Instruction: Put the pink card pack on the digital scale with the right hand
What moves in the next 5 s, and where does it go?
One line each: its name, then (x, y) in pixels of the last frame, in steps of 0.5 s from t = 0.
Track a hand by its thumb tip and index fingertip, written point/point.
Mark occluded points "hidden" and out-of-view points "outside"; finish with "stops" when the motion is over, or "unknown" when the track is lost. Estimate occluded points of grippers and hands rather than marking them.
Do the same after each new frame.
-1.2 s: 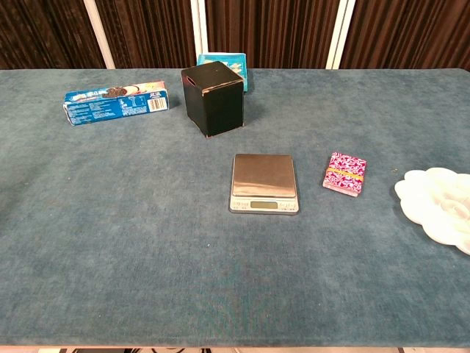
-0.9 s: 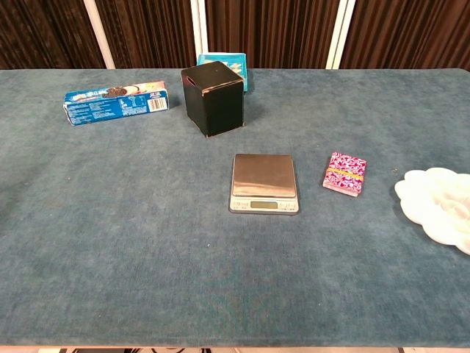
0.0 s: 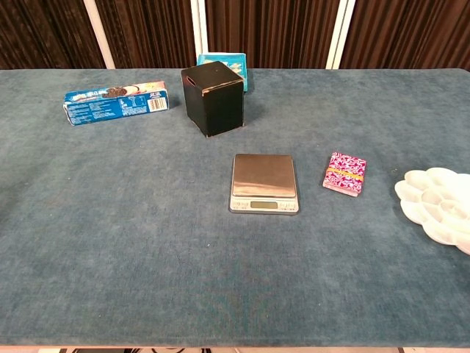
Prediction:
pink card pack: (344, 174) (344, 174) (344, 174) (344, 174) (344, 174) (343, 173) (336, 168) (312, 158) (279, 157) (264, 165) (260, 170)
right robot hand: outside (415, 174)/(402, 110) (360, 189)/(353, 131) (352, 195)/(350, 141) (351, 196)/(351, 155) (348, 194)/(349, 155) (338, 188)/(341, 150) (315, 180)/(317, 139) (283, 179)/(285, 138) (269, 187)/(271, 146) (264, 192)/(265, 146)

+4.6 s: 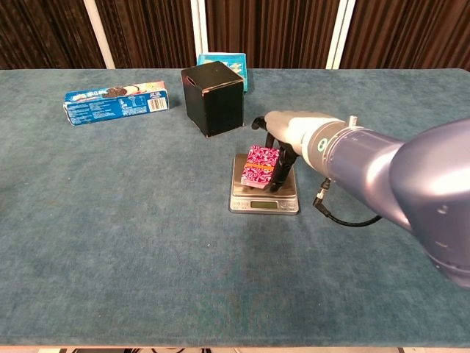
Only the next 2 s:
right robot hand: (266, 189)/(268, 148) (264, 193)/(264, 145) (264, 194)/(253, 132) (282, 182)/(260, 110) (463, 179)/(430, 76)

